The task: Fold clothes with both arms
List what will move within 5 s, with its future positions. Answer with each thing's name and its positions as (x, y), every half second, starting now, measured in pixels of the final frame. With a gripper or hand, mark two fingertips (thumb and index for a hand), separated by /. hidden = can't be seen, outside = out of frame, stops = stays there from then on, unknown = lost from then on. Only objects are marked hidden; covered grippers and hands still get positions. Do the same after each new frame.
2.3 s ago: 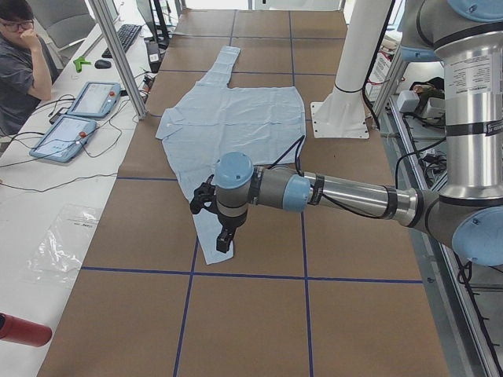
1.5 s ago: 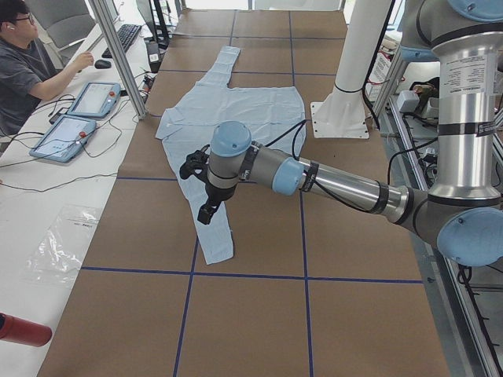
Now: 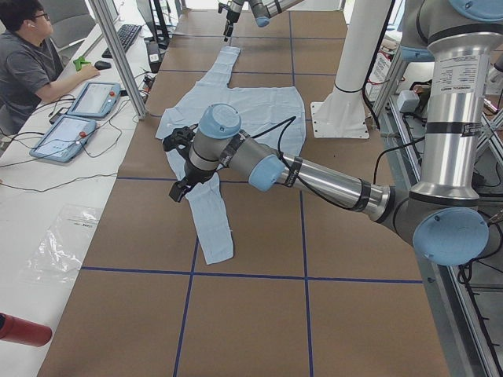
person's hand: (94, 68)/(100, 73) (88, 71)/(94, 76) (77, 72)/(83, 77) (64, 73)/(71, 77) (57, 75)/(63, 78) (56, 77)/(61, 80) stops
robot's right gripper: (226, 42)/(225, 37) (228, 47)/(227, 42) (228, 49)/(227, 44) (226, 50)/(226, 46) stops

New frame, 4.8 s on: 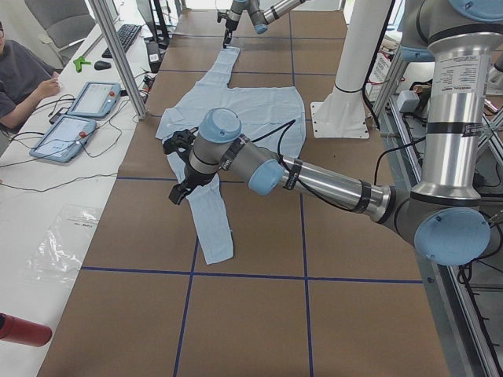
robot's left gripper: (178, 202)/(200, 185) (178, 202)/(200, 186) (178, 203)/(200, 186) (178, 203)/(199, 187) (178, 203)/(199, 187) (178, 205)/(199, 189) (178, 211)/(199, 193) (178, 216)/(199, 198) (176, 219)/(197, 201) (172, 229)/(191, 209) (194, 238)/(203, 216)
robot's right gripper: (225, 49)/(225, 47) (226, 49)/(226, 48) (224, 48)/(224, 48) (216, 43)/(216, 43) (208, 53)/(208, 53) (200, 75)/(200, 75) (194, 98)/(194, 98) (196, 109)/(196, 109) (193, 114)/(198, 109) (190, 93)/(196, 84) (195, 57)/(198, 50)

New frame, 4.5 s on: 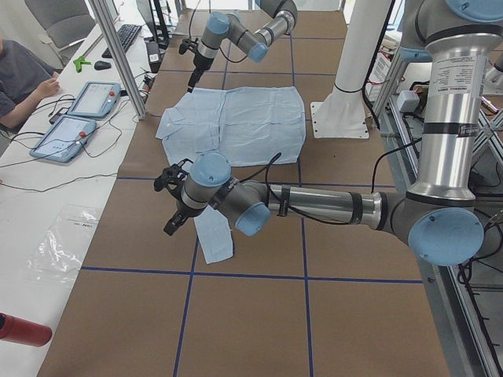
robot's left gripper: (173, 230)/(191, 210) (195, 239)/(204, 217) (214, 249)/(216, 233) (222, 251)/(224, 235) (228, 253)/(230, 237) (230, 256)/(233, 240) (230, 253)/(231, 245) (229, 252)/(230, 247) (229, 247)/(229, 247) (217, 222)/(217, 222) (189, 176)/(189, 176)
robot's right gripper: (190, 91)/(196, 82) (196, 55)/(198, 48) (207, 37)/(207, 30) (211, 34)/(211, 28) stops

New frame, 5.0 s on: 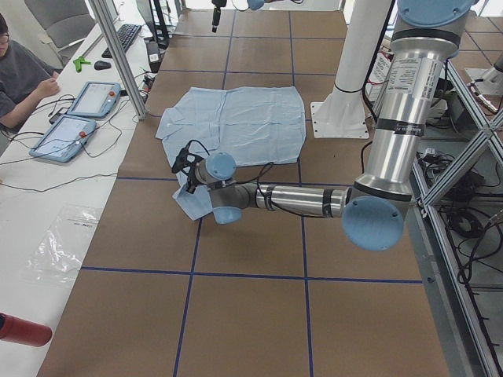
light blue shirt: (227, 137) (229, 134) (230, 131) stops
robot's left gripper: (190, 179)/(190, 179) (185, 123)/(185, 123) (206, 95)/(206, 95) (217, 89)/(217, 89) (223, 94)/(226, 84) (232, 110)/(238, 95) (256, 133)/(259, 117) (284, 155)/(284, 140) (292, 162)/(291, 147) (291, 162)/(291, 153) (291, 158)/(291, 158)
robot's right gripper: (215, 34)/(215, 27) (215, 33)/(215, 27) (215, 33)/(215, 27) (216, 34)/(216, 27) (217, 36)/(217, 30) (228, 50)/(230, 44) (256, 70)/(258, 63) (267, 76)/(268, 69) stops

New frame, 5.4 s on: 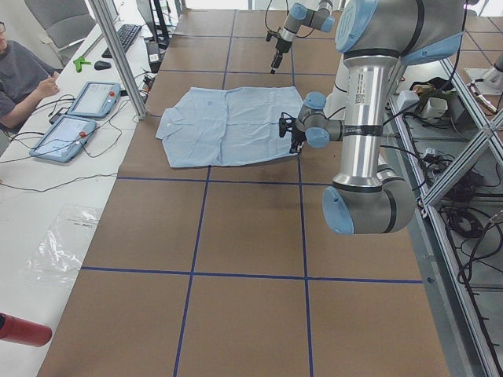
light blue shirt: (232, 127) (231, 127) (231, 126) (231, 126) (231, 126) (231, 124) (232, 120) (235, 117) (243, 118) (245, 119) (239, 122)
robot's left gripper: (291, 153)/(291, 153) (289, 148)/(289, 148) (286, 146)/(286, 146) (285, 146)/(285, 146) (285, 146)/(285, 146) (285, 145)/(285, 145) (286, 140)/(286, 140) (308, 113)/(308, 113) (311, 102)/(311, 102) (262, 115)/(262, 115) (230, 124)/(230, 124)
robot's right gripper: (272, 75)/(272, 69) (278, 82)/(278, 75) (284, 87)/(284, 82) (290, 90)/(290, 85) (293, 91)/(293, 87) (293, 89)/(293, 89) (292, 83)/(292, 83) (302, 55)/(302, 55) (296, 44)/(296, 44) (266, 43)/(266, 43) (232, 58)/(232, 58)

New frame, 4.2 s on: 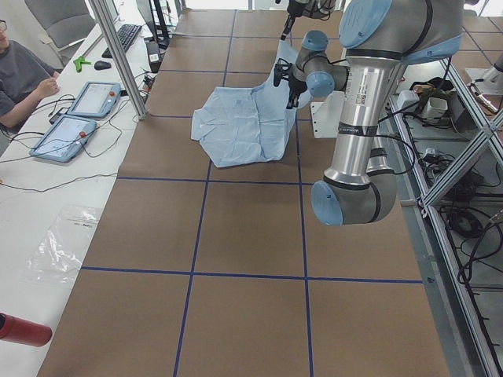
light blue shirt: (248, 118) (242, 121) (236, 124) (231, 126) (231, 126) (231, 126) (231, 126) (231, 126) (231, 126) (231, 127) (225, 131)
person's hand: (53, 78)/(57, 80) (53, 78)/(58, 80) (54, 78)/(58, 80) (54, 78)/(59, 80) (53, 78)/(58, 81) (52, 78)/(57, 81) (63, 75)/(68, 78) (73, 73)/(78, 75) stops
robot's left gripper: (291, 108)/(291, 108) (243, 119)/(243, 119) (221, 131)/(221, 131) (210, 150)/(210, 150) (207, 155)/(208, 152) (221, 158)/(226, 143) (250, 162)/(253, 146) (260, 162)/(261, 150) (263, 160)/(264, 150) (263, 153)/(263, 153) (239, 163)/(239, 163)
robot's right gripper: (284, 42)/(284, 42) (248, 49)/(248, 49) (223, 67)/(223, 67) (217, 78)/(217, 78) (216, 78)/(217, 76) (215, 79)/(219, 70) stops

